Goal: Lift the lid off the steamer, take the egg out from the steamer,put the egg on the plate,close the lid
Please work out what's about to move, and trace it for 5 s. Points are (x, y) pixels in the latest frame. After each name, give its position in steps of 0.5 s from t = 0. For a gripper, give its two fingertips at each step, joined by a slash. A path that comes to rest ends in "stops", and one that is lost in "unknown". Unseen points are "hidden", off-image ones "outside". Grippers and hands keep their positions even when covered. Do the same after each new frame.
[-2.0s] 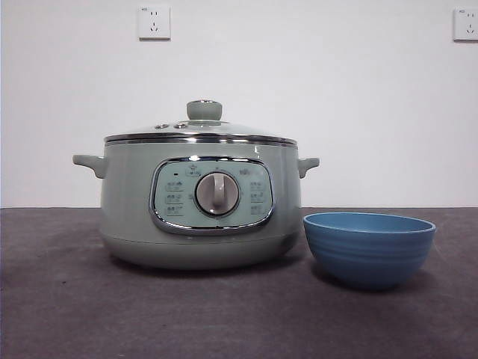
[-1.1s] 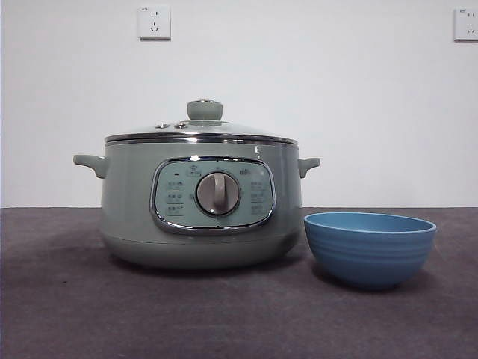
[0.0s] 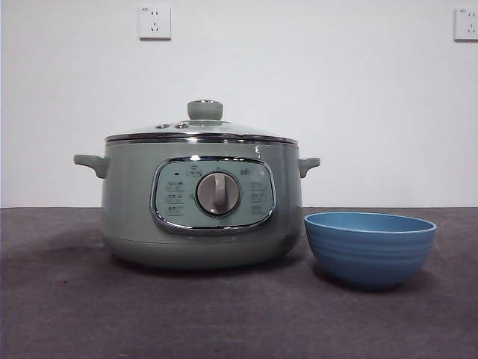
glass lid with green knob: (202, 129) (202, 129) (202, 129) (202, 129) (202, 129) (202, 128) (203, 125) (199, 79) hidden hidden hidden
left gripper: outside (109, 27)/(143, 1) (160, 68)/(204, 50) (184, 113)/(234, 103) (187, 117)/(237, 107) (191, 118)/(221, 114) (192, 116)/(222, 112) (184, 56)/(216, 54) outside outside outside
right gripper: outside outside outside outside outside outside outside outside (265, 0)/(313, 51) (187, 95)/(248, 121) (167, 159)/(225, 167)

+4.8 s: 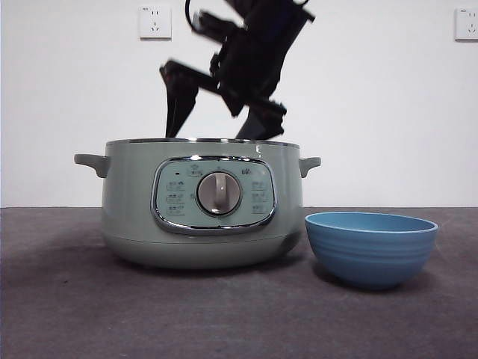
glass lid with green knob: hidden hidden hidden hidden hidden hidden hidden hidden (150, 6) (176, 56) (192, 100)
brown egg: hidden hidden hidden hidden (358, 80) (358, 186) hidden hidden hidden hidden hidden
left gripper: outside outside outside outside outside outside outside outside outside (174, 45)/(207, 43) (184, 77)/(215, 76)
right gripper: (166, 144)/(228, 153) (169, 178)/(222, 185) (178, 187)/(220, 192) (187, 165)/(223, 170) (332, 85)/(379, 87) (331, 192)/(375, 190) (329, 254)/(371, 253) (321, 202)/(370, 204) outside outside outside

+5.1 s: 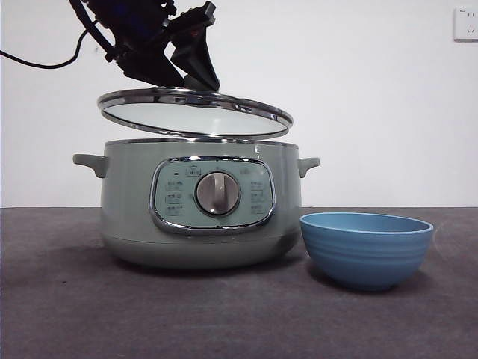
glass lid with green knob: (196, 111) (199, 121) (201, 123) (203, 126) (203, 127) (205, 127) (211, 127) (208, 129) stops
left gripper: (187, 88)/(217, 88) (191, 106)/(221, 106) (192, 109)/(222, 109) (193, 115)/(223, 113) (193, 117)/(223, 114) (194, 117)/(225, 114) (200, 115)/(231, 114) (198, 119)/(227, 117) (195, 120)/(226, 118) (174, 110)/(222, 108) (87, 14)/(142, 26)

